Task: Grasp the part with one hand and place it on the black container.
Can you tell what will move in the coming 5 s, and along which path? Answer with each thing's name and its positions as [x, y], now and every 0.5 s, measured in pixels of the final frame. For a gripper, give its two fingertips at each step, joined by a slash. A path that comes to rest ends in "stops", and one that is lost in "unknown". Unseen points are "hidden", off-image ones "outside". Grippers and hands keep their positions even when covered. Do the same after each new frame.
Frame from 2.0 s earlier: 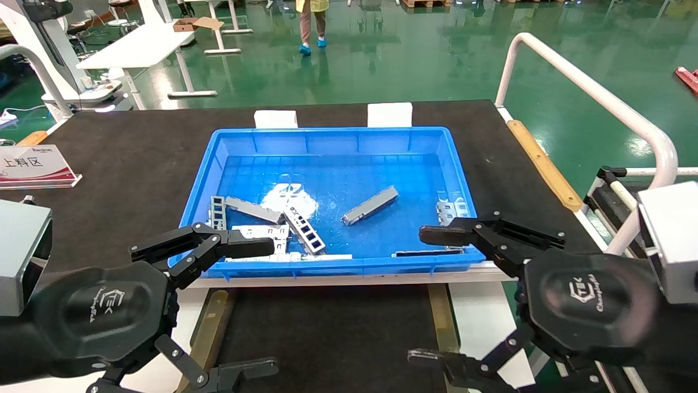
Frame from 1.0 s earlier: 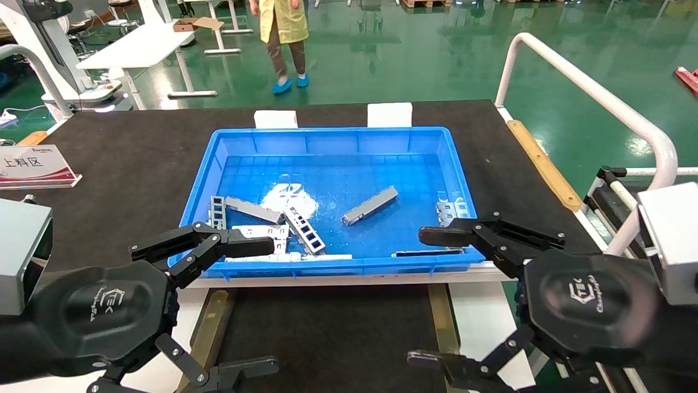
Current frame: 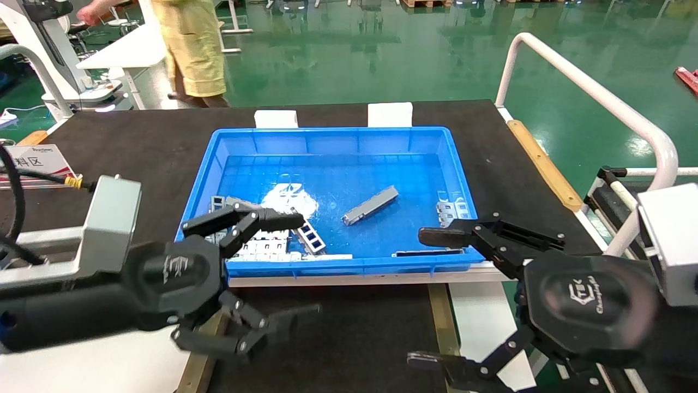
grey metal bracket: [370, 205] [370, 205] [370, 205] [370, 205] [370, 205] [370, 205] [370, 205] [371, 205] [382, 196] [406, 191] [388, 245]
robot's left gripper: [314, 287]/[299, 217] [348, 244]/[327, 188] [387, 209]/[362, 168] [394, 202]/[368, 169] [376, 209]/[352, 179] [370, 217]/[346, 187] [369, 221]/[349, 198] [369, 219]/[358, 206] [377, 206]/[372, 201] [398, 197]/[394, 191] [376, 251]/[373, 244]
robot's right gripper: [454, 349]/[455, 253] [454, 349]/[455, 253] [454, 349]/[455, 253] [454, 349]/[455, 253] [454, 349]/[455, 253] [453, 348]/[454, 254] [445, 336]/[447, 261] [436, 312]/[438, 278] [435, 299]/[435, 290] stops

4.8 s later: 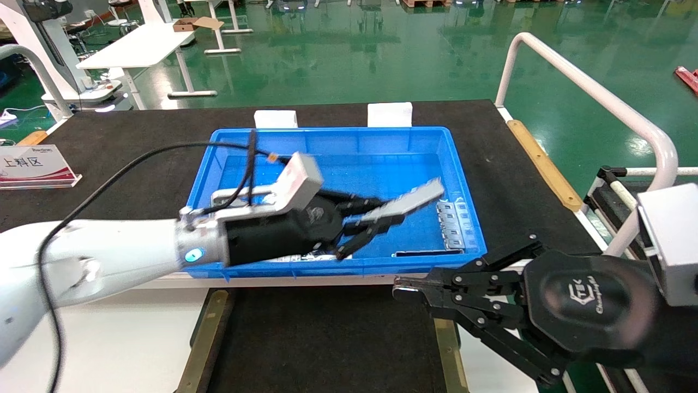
grey metal bracket: [401, 204] [368, 307] [364, 366] [369, 347] [373, 329] [359, 325] [357, 330] [355, 332] [351, 333] stops
robot's left gripper: [389, 221]/[386, 214] [357, 308]/[354, 300] [359, 365]/[355, 358] [374, 346]/[369, 344] [372, 331]/[367, 331] [359, 327]/[354, 328] [356, 333]/[351, 335] [356, 339]/[351, 341] [359, 334]/[347, 338] [363, 329]/[339, 333] [353, 335]/[323, 333]
robot's right gripper: [435, 297]/[435, 292] [435, 297]/[435, 292] [435, 297]/[435, 292] [435, 297]/[435, 292] [435, 297]/[435, 292] [435, 297]/[435, 292] [435, 297]/[435, 292] [435, 297]/[435, 292] [435, 306]/[436, 283] [441, 328]/[443, 267] [451, 345]/[452, 256]

